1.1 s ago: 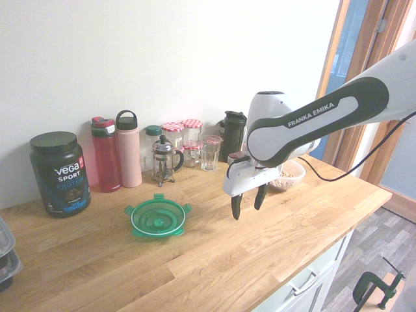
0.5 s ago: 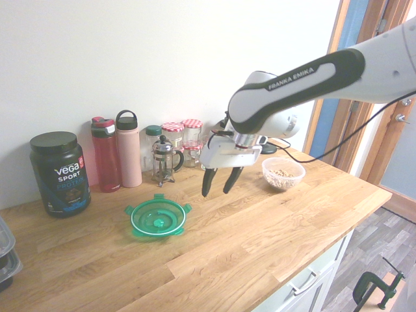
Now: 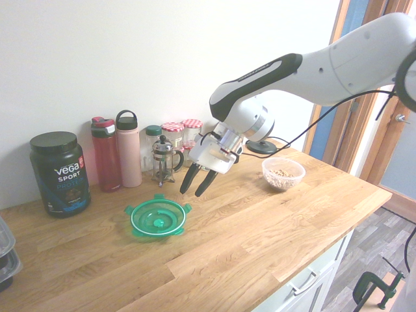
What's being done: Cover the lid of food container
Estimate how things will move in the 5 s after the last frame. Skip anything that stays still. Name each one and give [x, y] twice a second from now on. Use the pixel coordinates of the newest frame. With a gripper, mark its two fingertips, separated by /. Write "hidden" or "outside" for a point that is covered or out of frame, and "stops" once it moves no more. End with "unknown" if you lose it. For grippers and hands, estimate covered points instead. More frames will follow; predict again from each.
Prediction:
green container lid: [158, 218] [158, 218] [158, 218] [158, 218] [157, 219] [169, 212] [195, 195] [222, 169] [243, 134] [271, 124] [295, 127]
robot gripper: [182, 193]/[197, 196] [175, 205]/[189, 208] [166, 212]/[183, 213] [163, 215]/[179, 215] [167, 217]/[177, 216] [182, 210]/[187, 208] [208, 189]/[212, 187] [233, 159]/[237, 157] [251, 122]/[254, 119] [272, 111]/[273, 108] [289, 113]/[289, 110]

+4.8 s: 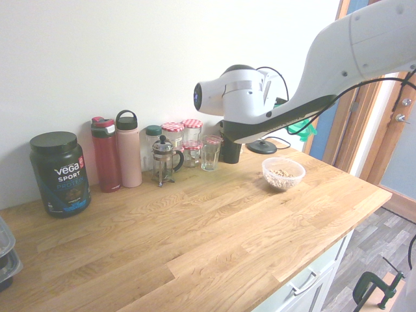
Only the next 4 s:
green container lid: [296, 123] [294, 132] [293, 141] [291, 150] [289, 151] [285, 155] [281, 163] [279, 168] [279, 168]
robot gripper: [290, 109]/[291, 105] [287, 121]/[288, 117] [284, 133]/[285, 129] [281, 144]/[282, 140] [278, 145]/[279, 141] [273, 151]/[276, 145] [268, 166]/[276, 150] [251, 184]/[267, 167] [200, 190]/[226, 177]

